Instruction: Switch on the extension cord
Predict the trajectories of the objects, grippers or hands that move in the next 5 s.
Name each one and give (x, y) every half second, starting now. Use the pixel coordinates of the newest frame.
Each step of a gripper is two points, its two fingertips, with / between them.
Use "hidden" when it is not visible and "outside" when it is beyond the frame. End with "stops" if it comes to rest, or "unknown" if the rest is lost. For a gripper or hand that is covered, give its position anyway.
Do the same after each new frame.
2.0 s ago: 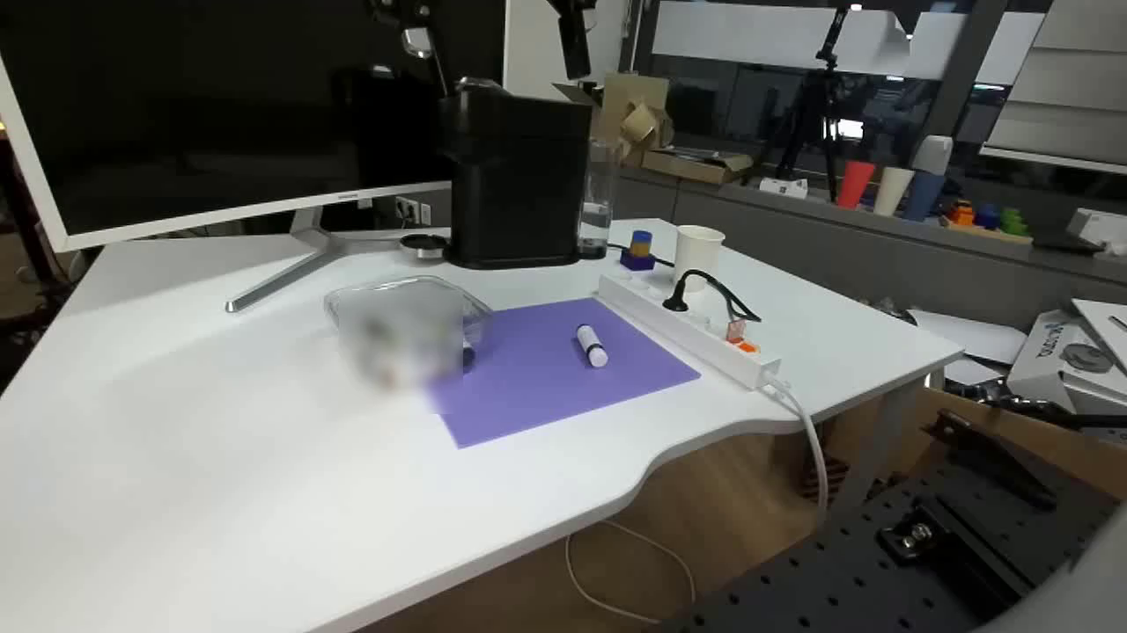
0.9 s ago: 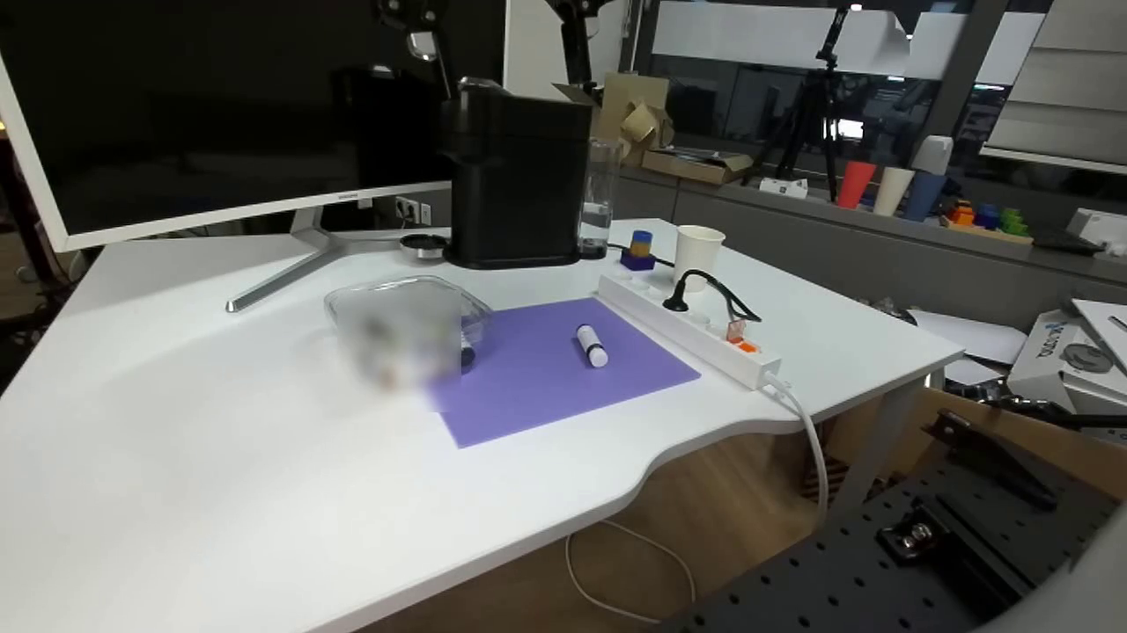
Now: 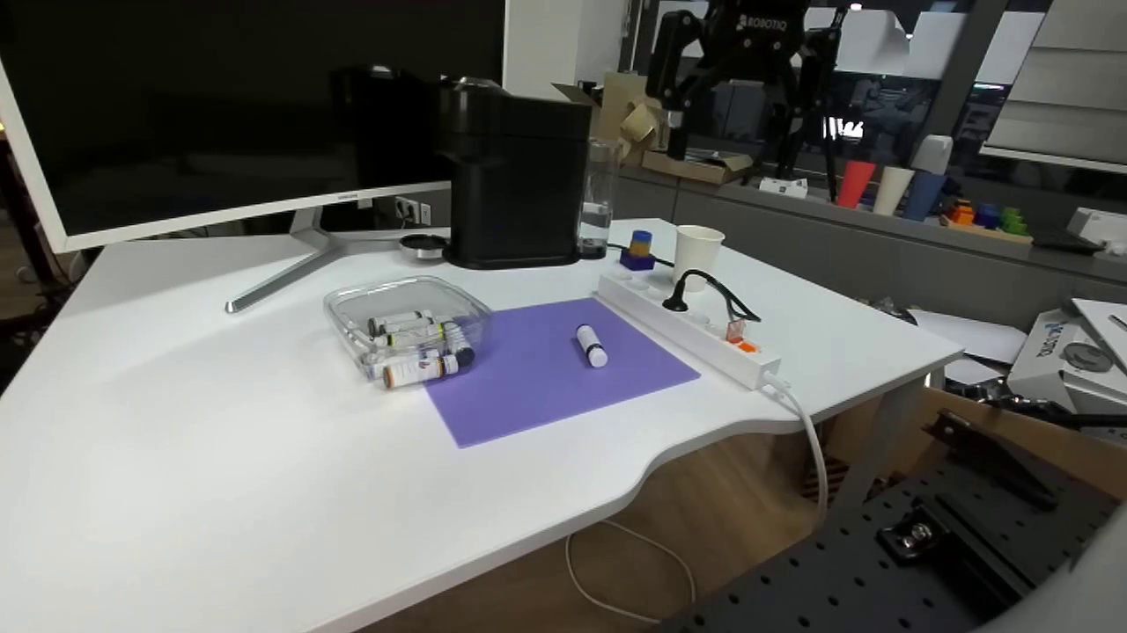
gripper: (764, 158)/(679, 156) (783, 169)/(709, 175) (805, 202)/(756, 222) (752, 276)/(725, 280) (736, 296)/(735, 297) (736, 303)/(736, 303) (741, 322)/(741, 322) (753, 330)/(753, 330) (750, 329)/(750, 329) (744, 336)/(743, 337) (742, 338)/(741, 338)

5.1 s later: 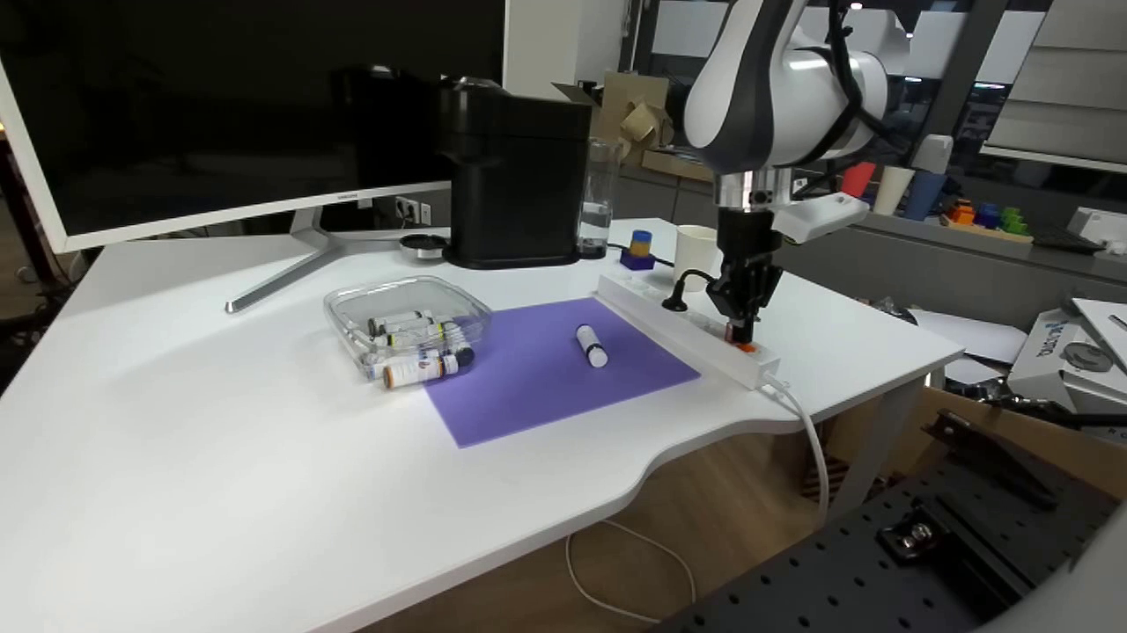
gripper: (742, 338)/(741, 338) (741, 338)/(741, 338) (743, 344)/(743, 344) (750, 346)/(750, 346) (748, 341)/(747, 341) (744, 340)/(744, 340) (744, 343)/(744, 344) (745, 345)/(745, 345) (746, 345)/(745, 345) (745, 341)/(745, 342) (753, 301)/(750, 303)

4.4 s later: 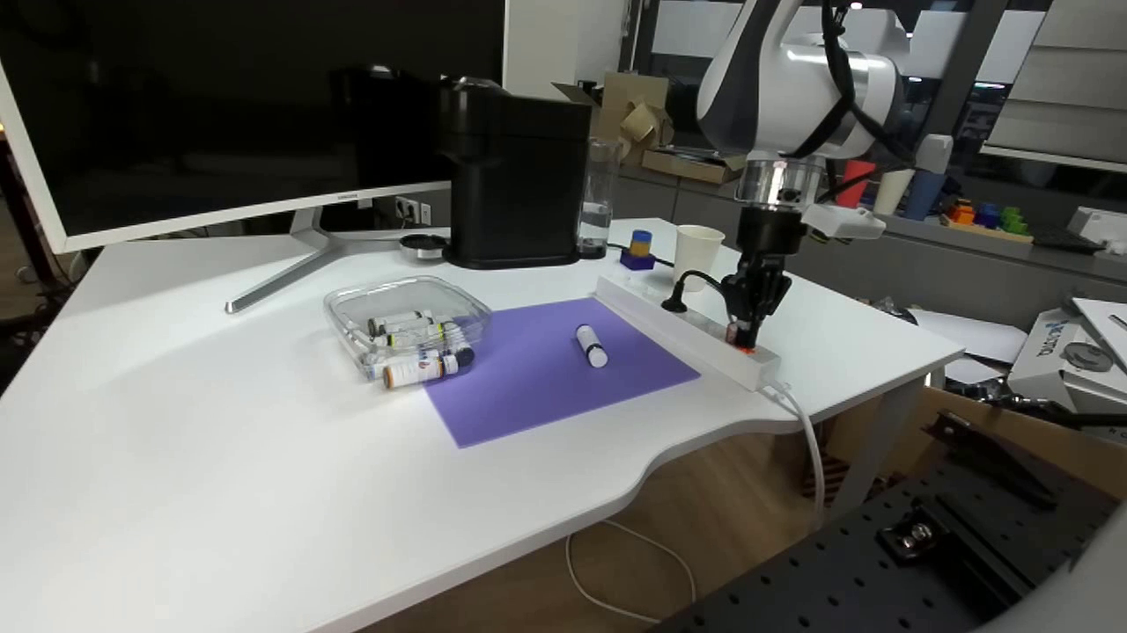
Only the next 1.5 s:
gripper: (745, 344)/(745, 344) (749, 312)/(748, 313) (774, 256)/(753, 264) (818, 219)/(768, 233)

